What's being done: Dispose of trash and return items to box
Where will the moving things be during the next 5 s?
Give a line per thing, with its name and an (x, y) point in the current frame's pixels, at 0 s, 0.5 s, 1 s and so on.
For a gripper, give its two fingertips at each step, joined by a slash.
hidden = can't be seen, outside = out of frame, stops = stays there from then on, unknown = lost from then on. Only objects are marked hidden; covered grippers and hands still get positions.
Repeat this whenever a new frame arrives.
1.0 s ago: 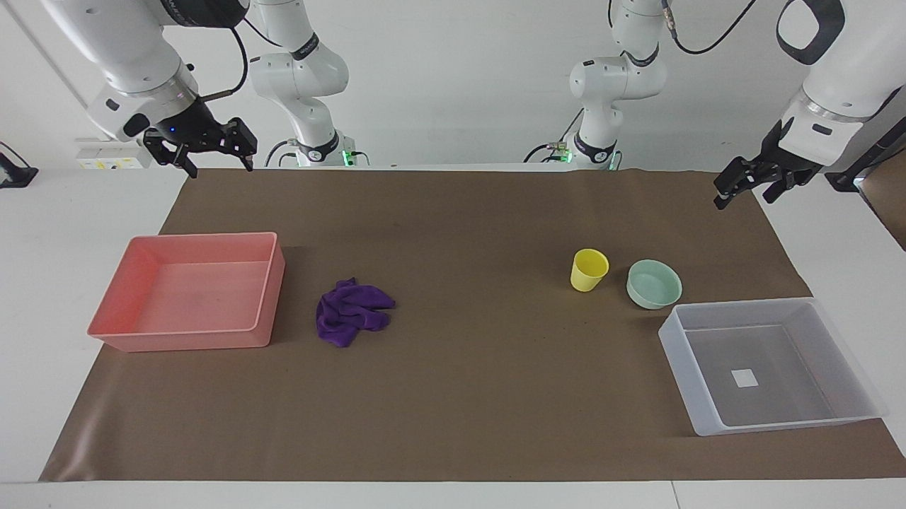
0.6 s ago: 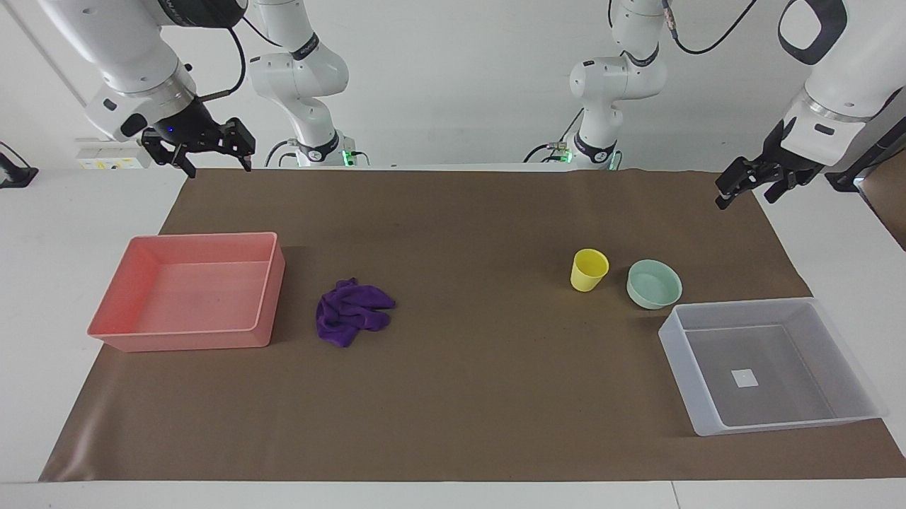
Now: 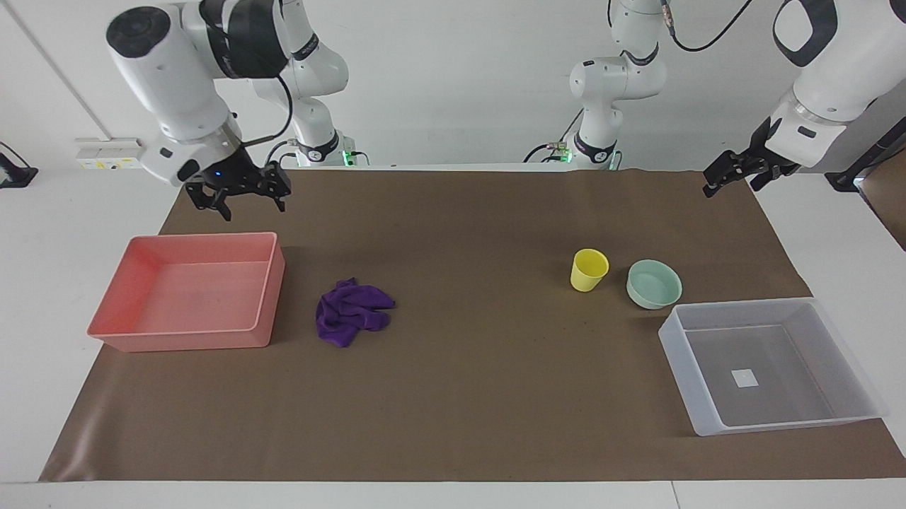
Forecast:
purple cloth: (353, 311) (353, 311) (353, 311) (328, 294) (272, 253) (219, 246) (224, 276) (232, 287) stops
mint green bowl: (654, 284) (654, 284) (654, 284) (654, 273) (655, 268) (677, 259) (728, 285) (732, 358) stops
robot's left gripper: (711, 193)/(755, 187) (674, 220)/(711, 213) (653, 265)/(685, 257) (660, 272)/(668, 270) (671, 267)/(672, 267) (691, 254)/(693, 254) (753, 280)/(754, 279) (751, 348)/(752, 347) (739, 356)/(759, 344) (652, 261)/(689, 256) (594, 263)/(624, 259)
robot's right gripper: (231, 216)/(281, 209) (306, 285)/(349, 276) (321, 309)/(353, 302) (319, 293)/(322, 293) (271, 232)/(275, 231) (179, 208)/(182, 208) (202, 253)/(213, 252) (198, 247)/(243, 243) (234, 208)/(283, 204) (209, 174)/(261, 169) (209, 174)/(260, 168)

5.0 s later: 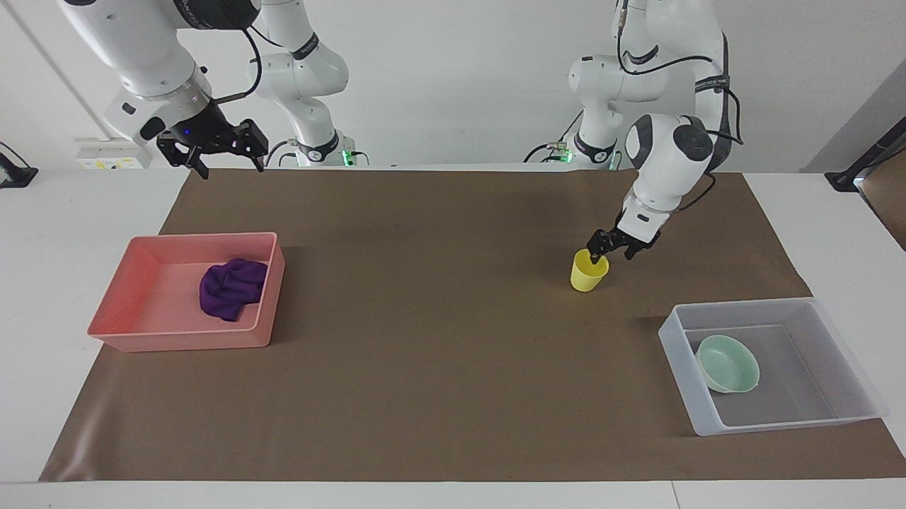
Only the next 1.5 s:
yellow cup: (589, 270) (590, 266) (684, 294) (733, 337)
robot's left gripper: (595, 263)/(627, 258) (603, 264)/(607, 263) (668, 274)/(669, 274) (764, 333)/(765, 332)

